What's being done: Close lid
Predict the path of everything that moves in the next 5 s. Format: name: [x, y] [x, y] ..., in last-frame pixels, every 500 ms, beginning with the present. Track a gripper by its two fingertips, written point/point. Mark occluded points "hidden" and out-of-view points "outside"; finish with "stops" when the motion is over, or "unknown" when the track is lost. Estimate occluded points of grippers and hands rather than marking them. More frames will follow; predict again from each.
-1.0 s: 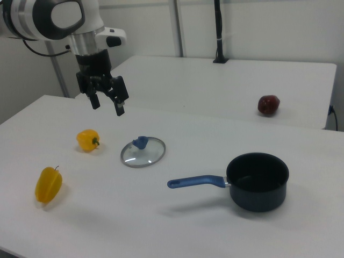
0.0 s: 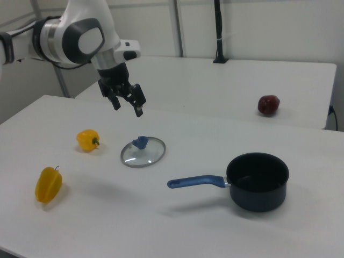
glass lid with blue knob: [143, 152] [143, 152] [143, 152] [143, 152] [143, 152] [145, 148] [148, 144] [163, 141] [201, 139] [225, 144] [240, 154]
gripper: [140, 115]/[119, 109] [145, 127]/[129, 118] [146, 141]/[129, 133] [149, 146]/[133, 138] [149, 148]/[134, 140] [147, 148]/[134, 142] [147, 146]/[137, 141] [156, 131]/[146, 126] [200, 126]/[189, 120] [243, 145]/[229, 138] [259, 158]/[245, 148]

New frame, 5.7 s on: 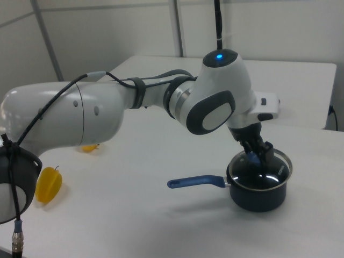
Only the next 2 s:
gripper: [265, 163]/[251, 153] [263, 163]/[249, 153] [262, 165]/[248, 155] [266, 163]/[244, 148] [238, 136]/[214, 129]

